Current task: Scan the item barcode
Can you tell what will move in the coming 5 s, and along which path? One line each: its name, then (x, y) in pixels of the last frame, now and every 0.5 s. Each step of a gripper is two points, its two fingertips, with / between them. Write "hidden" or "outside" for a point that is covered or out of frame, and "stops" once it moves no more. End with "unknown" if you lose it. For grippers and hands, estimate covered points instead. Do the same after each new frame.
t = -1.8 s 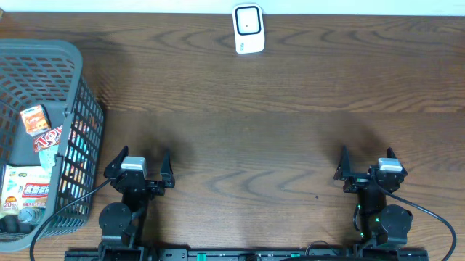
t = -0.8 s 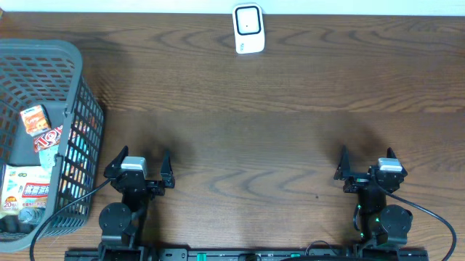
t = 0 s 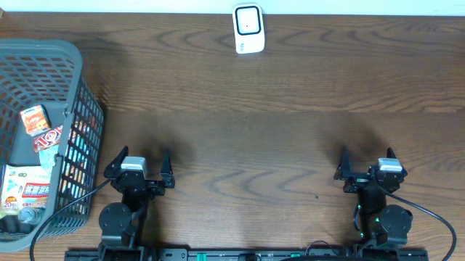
robot's left gripper: (128, 148)/(167, 150) (128, 148)/(167, 150) (128, 148)/(167, 150) (128, 148)/(167, 150) (127, 148)/(166, 150) (131, 145)/(169, 149) (132, 121)/(171, 129) (136, 108)/(174, 111) (38, 119)/(77, 85) (0, 193)/(17, 143) (10, 230)/(19, 182)

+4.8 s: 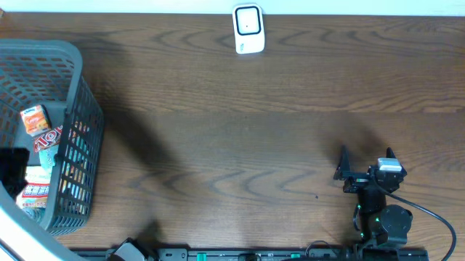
blue mouthwash bottle: (29, 216) hidden hidden hidden hidden hidden (22, 175) (35, 123) (130, 90) (211, 98) (234, 105)
robot's left gripper: (6, 222)/(16, 173) (12, 233)/(21, 187) (25, 235)/(35, 193) (39, 241)/(49, 201) (36, 230)/(40, 213) (39, 222)/(42, 208) (7, 202)/(7, 185) outside (118, 89)/(120, 75) (210, 94)/(219, 85) (224, 102)/(233, 94)

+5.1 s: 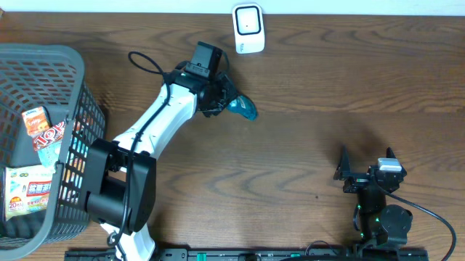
blue mouthwash bottle: (238, 106) (264, 127) (265, 142) (270, 152) stops
robot's left gripper: (227, 103)/(236, 95) (251, 130)/(268, 120) (230, 143)/(260, 130) (215, 111)/(248, 97) (9, 111)/(30, 66) (32, 168)/(53, 134) (47, 176)/(70, 146) (46, 174)/(72, 147) (48, 167)/(77, 145) (46, 164)/(75, 144) (58, 153)/(60, 152)

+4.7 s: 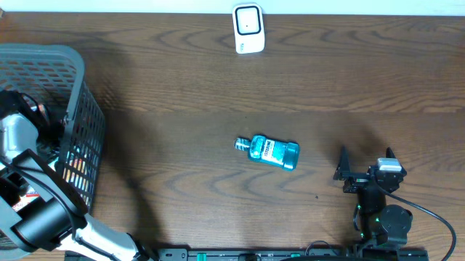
light blue wipes packet: (54, 157) (48, 149) (115, 166) (183, 184) (237, 197) stops
robot's left gripper: (55, 157)/(69, 147) (41, 143)/(43, 142) (40, 63)/(42, 61) (213, 129)/(215, 129) (224, 138)/(227, 138) (80, 62)/(127, 47) (13, 142)/(20, 101) (56, 145)/(54, 111) (66, 143)/(66, 112) (65, 134)/(65, 127) (61, 135)/(61, 134)

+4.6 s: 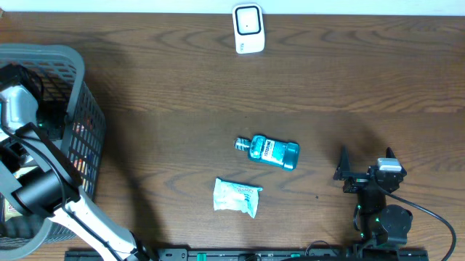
red candy bar: hidden hidden (143, 82) (165, 98) (202, 125) (217, 136) stops
robot's left gripper: (65, 132)/(65, 131) (45, 127)/(45, 126) (56, 78)/(56, 77) (186, 97)/(187, 96) (213, 130)/(214, 129) (184, 99)/(218, 85) (17, 128)/(41, 85) (22, 208)/(23, 167) (46, 213)/(45, 176) (51, 210)/(53, 183) (52, 195)/(52, 192)

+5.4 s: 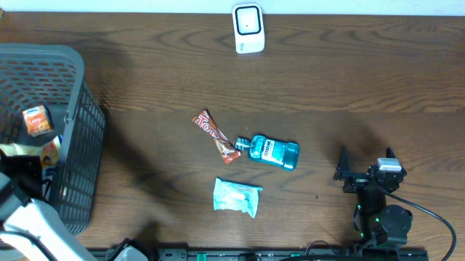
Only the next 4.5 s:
pale yellow snack bag: (28, 161) (24, 126) (138, 80) (235, 56) (276, 68) (277, 85) (281, 95) (290, 102) stops
robot's left gripper: (24, 172)/(24, 168) outside (106, 53)/(107, 52) (249, 53)/(252, 53) (282, 79)/(284, 78) (277, 88)/(279, 87) (277, 110)/(281, 108) (281, 101)/(308, 93) (141, 43)/(177, 31) (1, 117)/(32, 84)

